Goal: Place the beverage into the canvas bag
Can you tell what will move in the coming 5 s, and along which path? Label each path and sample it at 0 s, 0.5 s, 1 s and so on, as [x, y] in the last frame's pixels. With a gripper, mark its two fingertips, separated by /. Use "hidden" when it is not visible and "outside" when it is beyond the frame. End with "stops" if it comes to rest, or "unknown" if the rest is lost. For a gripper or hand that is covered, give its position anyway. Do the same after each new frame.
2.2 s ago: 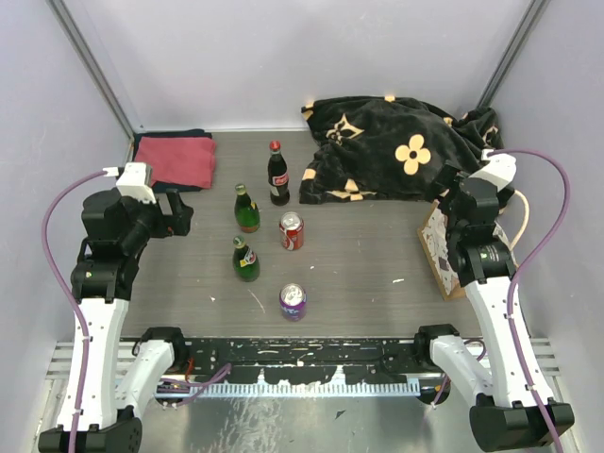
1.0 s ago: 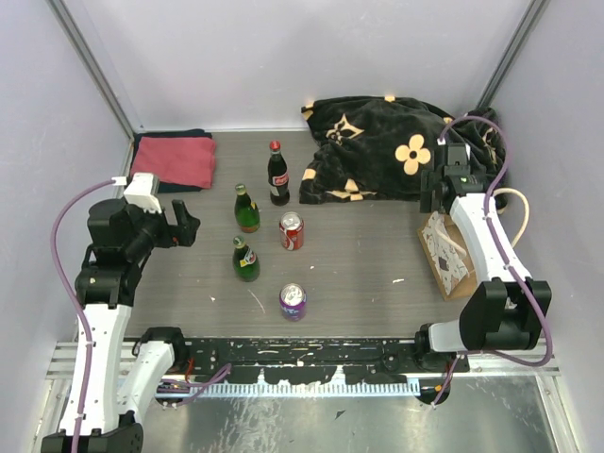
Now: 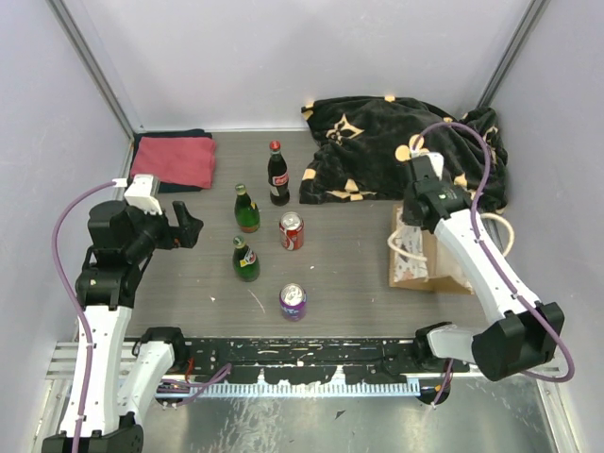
brown canvas bag: [437, 250] [379, 267] [364, 260] [363, 260] [363, 260] [365, 260] [368, 260] [362, 260] [357, 260] stops
robot's left gripper: [167, 219]/[201, 221] [167, 221]/[200, 223] [166, 221]/[200, 223] [166, 222]/[199, 224] [170, 224]/[203, 226] [172, 228]/[204, 229] stops
robot's right gripper: [416, 219]/[421, 219] [360, 246]/[364, 246] [339, 240]/[343, 240] [318, 231]/[344, 236] [342, 199]/[375, 205] [388, 235]/[420, 234] [394, 245]/[395, 245] [384, 248]/[385, 248] [371, 251]/[372, 251] [364, 245]/[386, 244] [352, 218]/[382, 217]

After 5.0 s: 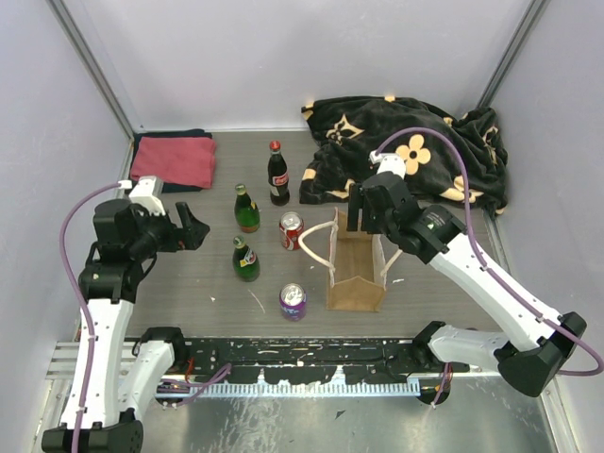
glass cola bottle: [278, 176] [278, 176] [278, 176] [278, 176] [278, 176] [280, 177] [283, 175] [290, 167] [305, 160] [330, 175] [351, 195]
robot's left gripper: [176, 226]/[207, 226] [203, 177]/[233, 185] [241, 145]/[268, 155] [257, 146]/[282, 155] [271, 149]/[294, 159] [279, 150]/[292, 156] [283, 148]/[292, 152] [294, 136]/[303, 142] [308, 133]/[317, 140] [333, 123]/[341, 132] [368, 167]/[375, 178]
robot's right gripper: [350, 217]/[381, 215] [337, 188]/[376, 185] [340, 182]/[380, 180] [338, 178]/[377, 177] [336, 182]/[375, 181] [335, 182]/[374, 181] [335, 185]/[373, 185] [337, 186]/[375, 186] [358, 177]/[398, 182] [412, 172]/[449, 185] [405, 184]/[440, 195]

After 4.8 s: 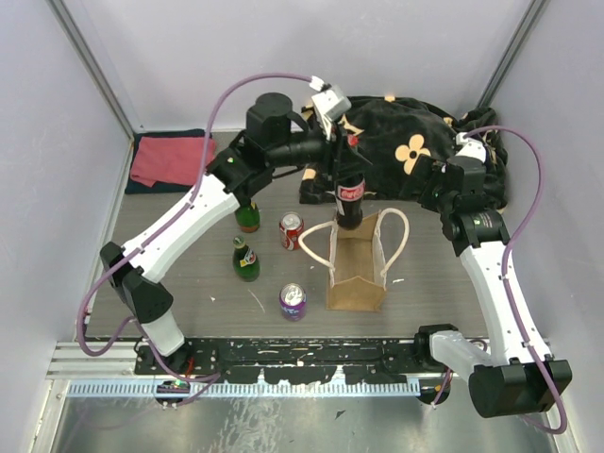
brown canvas bag: [357, 260] [357, 260] [357, 260] [358, 260] [361, 254] [363, 250] [364, 247] stops
glass cola bottle: [350, 188] [352, 206] [363, 221] [367, 224] [370, 222] [374, 219] [371, 226] [371, 225] [373, 223] stops
robot's left gripper: [363, 151]/[370, 162] [368, 173]/[375, 183] [378, 188]/[386, 197] [382, 195]/[390, 204] [383, 194]/[391, 202] [388, 190]/[396, 199] [385, 199]/[392, 209] [385, 197]/[393, 207] stops
robot's right gripper: [406, 184]/[441, 195] [406, 183]/[441, 195] [414, 176]/[449, 190] [422, 168]/[458, 184] [421, 169]/[457, 185] [420, 171]/[456, 187] [419, 174]/[454, 190] [418, 177]/[453, 193] [417, 178]/[453, 194] [414, 182]/[449, 197] [414, 182]/[449, 197]

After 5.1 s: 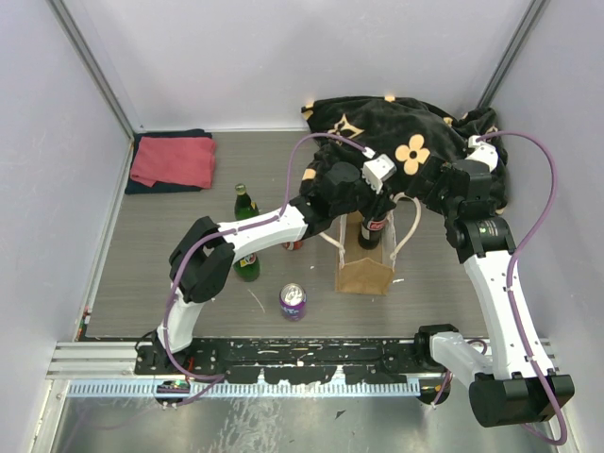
green glass bottle: [245, 260] [245, 260] [245, 260] [245, 260] [245, 260] [245, 260] [245, 260] [246, 261] [245, 260] [250, 239] [287, 206]
robot's left gripper: [385, 193]/[394, 203] [380, 182]/[401, 206] [363, 154]/[387, 180] [245, 139]/[277, 150] [213, 195]/[245, 210] [224, 238]/[252, 248] [230, 245]/[255, 252] [239, 241]/[252, 246] [239, 243]/[250, 247] [239, 215]/[251, 222] [282, 161]/[294, 168]
robot's right gripper: [414, 182]/[449, 197] [414, 182]/[448, 197] [415, 182]/[450, 197] [414, 184]/[449, 199] [414, 191]/[449, 206] [412, 196]/[447, 211] [411, 198]/[445, 213] [412, 197]/[446, 213] [412, 197]/[445, 214] [411, 196]/[444, 214] [407, 196]/[439, 214]

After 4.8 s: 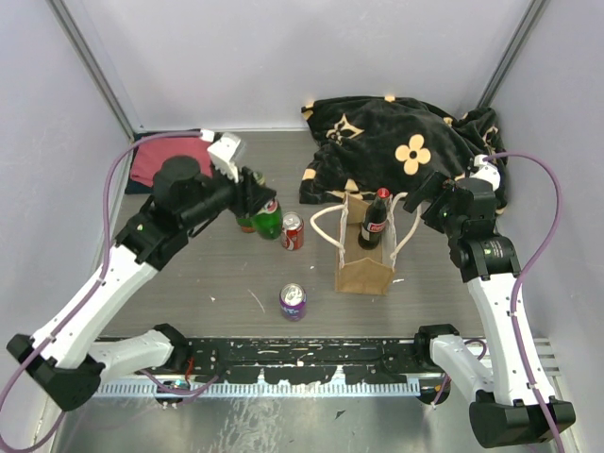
green glass bottle: [264, 210] [326, 199] [364, 207] [361, 226] [356, 231] [352, 233] stops
robot's left gripper: [262, 182]/[274, 190] [331, 173]/[342, 182] [370, 183]/[380, 192] [366, 202]/[376, 211] [359, 206]/[368, 214] [355, 208]/[364, 216] [356, 211]/[365, 220] [356, 214]/[364, 222] [356, 215]/[364, 224] [351, 218]/[368, 238] [354, 209]/[373, 231]
robot's right gripper: [409, 196]/[441, 214] [405, 196]/[436, 214] [402, 198]/[432, 215] [399, 202]/[430, 218] [399, 199]/[430, 215] [398, 199]/[429, 215] [397, 197]/[427, 214] stops

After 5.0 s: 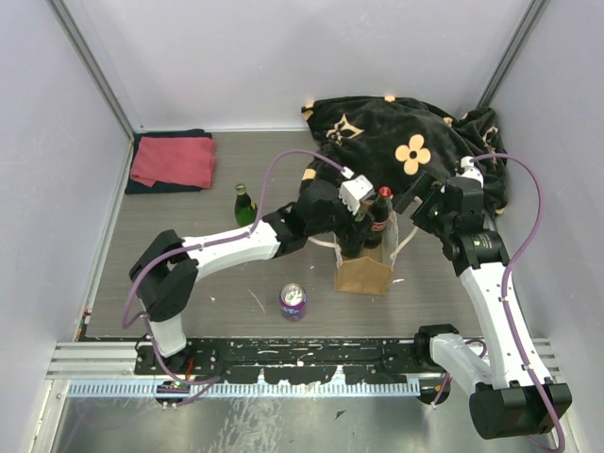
green bottle with orange label: [246, 210] [246, 210] [246, 210] [246, 210] [246, 210] [248, 207] [288, 192] [343, 211] [369, 229] [378, 226] [379, 225]
robot's left gripper: [354, 209]/[373, 232] [312, 162]/[336, 180] [217, 161]/[246, 167] [226, 184]/[253, 191] [237, 192]/[257, 198] [240, 192]/[251, 195] [275, 147]/[286, 154] [349, 182]/[357, 193] [381, 207]/[388, 219] [393, 201]/[400, 213] [392, 199]/[400, 210]

